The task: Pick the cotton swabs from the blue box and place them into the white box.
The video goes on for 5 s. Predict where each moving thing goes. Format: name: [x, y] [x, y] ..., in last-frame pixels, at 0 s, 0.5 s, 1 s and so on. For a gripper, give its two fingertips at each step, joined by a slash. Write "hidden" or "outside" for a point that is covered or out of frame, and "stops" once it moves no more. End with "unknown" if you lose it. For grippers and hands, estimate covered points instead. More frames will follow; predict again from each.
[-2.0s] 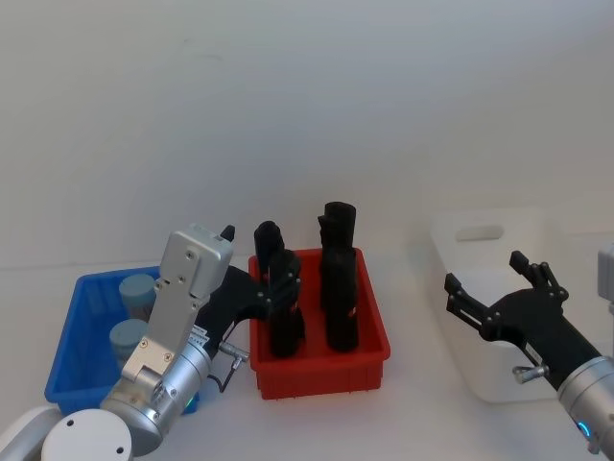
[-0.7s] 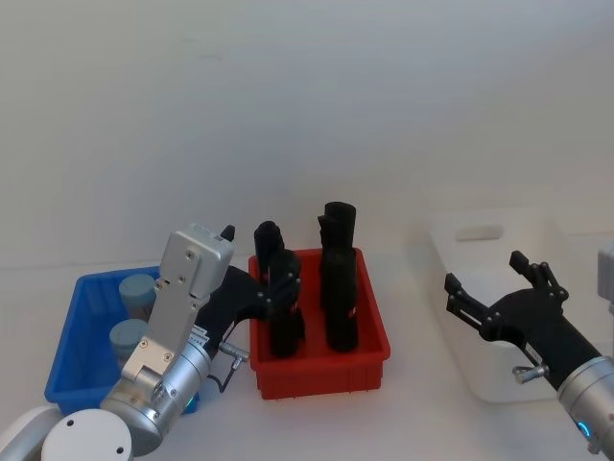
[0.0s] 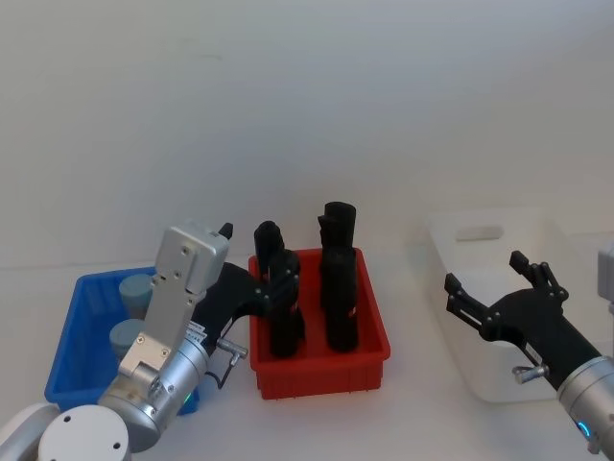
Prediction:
cotton swab jar with blue lid: [134, 351] hidden hidden [134, 351] [134, 351] [134, 351] [134, 351] [134, 351] [134, 346] [139, 325] [161, 283]
robot's left gripper: [227, 230]/[289, 259] [199, 226]/[261, 248] [160, 249]/[220, 262] [127, 276]/[186, 286] [106, 300]/[163, 308] [103, 315]/[159, 320] [105, 322]/[159, 327] [103, 329]/[155, 333] [109, 327]/[144, 330] [115, 300]/[150, 305] [138, 252]/[174, 262]

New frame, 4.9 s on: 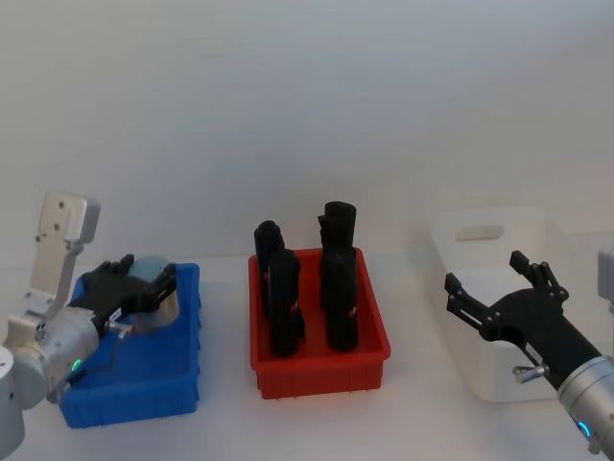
cotton swab jar with blue lid: [154, 291] [185, 252] [217, 234] [244, 228] [250, 228] [256, 227] stops
robot's left gripper: [131, 263]/[168, 271] [163, 219]/[199, 232] [199, 197]/[233, 212] [227, 189]/[261, 206] [236, 188]/[269, 205] stops
robot's right gripper: [449, 278]/[512, 256] [449, 278]/[512, 256] [449, 278]/[512, 256] [449, 278]/[512, 256] [440, 279]/[501, 254] [396, 283]/[453, 248] [339, 282]/[391, 237] [314, 271]/[361, 224] [295, 261]/[338, 216] [278, 258]/[318, 213] [261, 260]/[297, 215]

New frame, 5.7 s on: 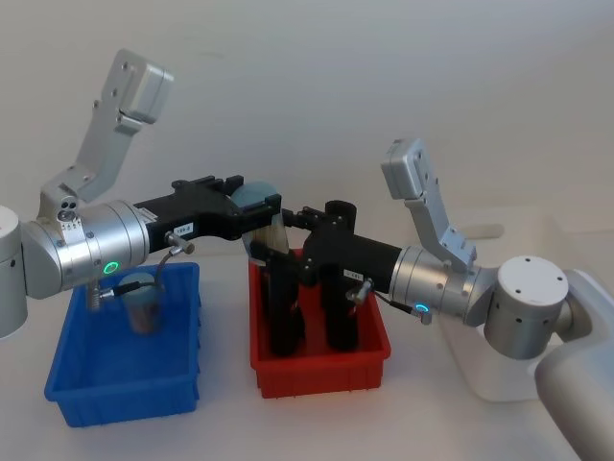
cotton swab jar with blue lid: [261, 224] [263, 220] [267, 216] [296, 203] [358, 186] [432, 185] [508, 214] [552, 259] [554, 293] [517, 338] [509, 347]
robot's right gripper: [253, 246]/[276, 215] [257, 240]/[278, 212] [259, 236]/[281, 209] [287, 222]/[311, 197] [344, 202]/[373, 180] [418, 199]/[452, 181] [496, 226]/[535, 214] [538, 281]/[577, 274] [541, 296]/[582, 290] [532, 292]/[591, 282] [532, 287]/[592, 277]

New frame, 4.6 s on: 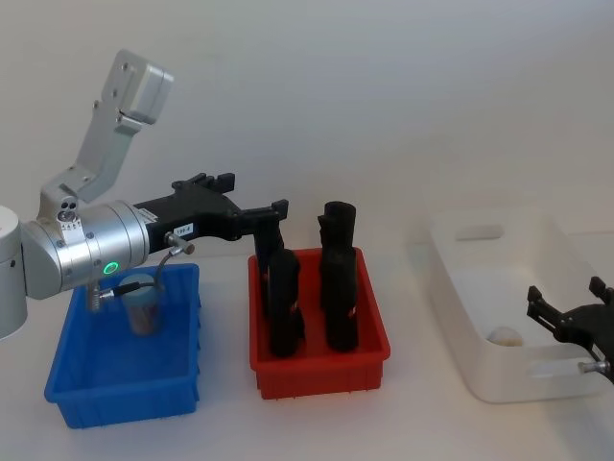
robot's left gripper: [230, 183]/[281, 209] [230, 183]/[281, 209] [230, 185]/[281, 212] [229, 200]/[283, 230] [229, 215]/[287, 246] [230, 230]/[291, 260] stops
robot's right gripper: [532, 290]/[591, 281] [532, 286]/[592, 276] [526, 284]/[586, 273] [477, 280]/[538, 262] [449, 279]/[511, 257] [449, 278]/[512, 256] [449, 278]/[512, 256] [449, 278]/[512, 256] [448, 278]/[510, 256] [428, 277]/[486, 252] [397, 285]/[447, 257]

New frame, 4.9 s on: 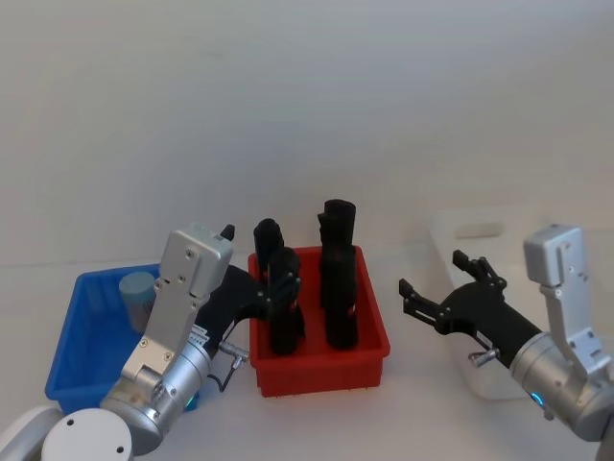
black folded umbrella: [340, 299] [340, 299] [340, 299] [340, 299] [340, 299] [337, 291] [339, 266] [360, 226] [398, 198] [454, 193] [493, 214]
robot's right gripper: [402, 284]/[454, 256] [372, 289]/[417, 258] [348, 286]/[389, 255] [331, 284]/[370, 252] [316, 282]/[351, 251] [314, 271]/[334, 253] [318, 239]/[337, 223] [337, 197]/[360, 181] [378, 166]/[405, 152] [442, 161]/[471, 150] [482, 175]/[512, 166]

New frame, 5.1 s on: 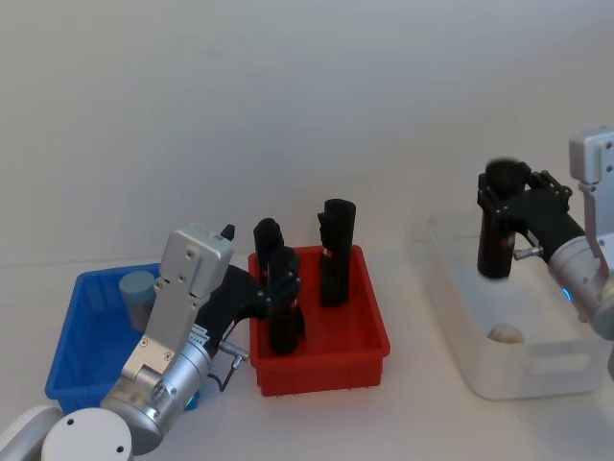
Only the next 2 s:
black folded umbrella: [500, 219] [504, 282] [511, 290] stops
robot's right gripper: [484, 179]/[517, 169] [472, 195]/[526, 177] [466, 195]/[522, 176] stops

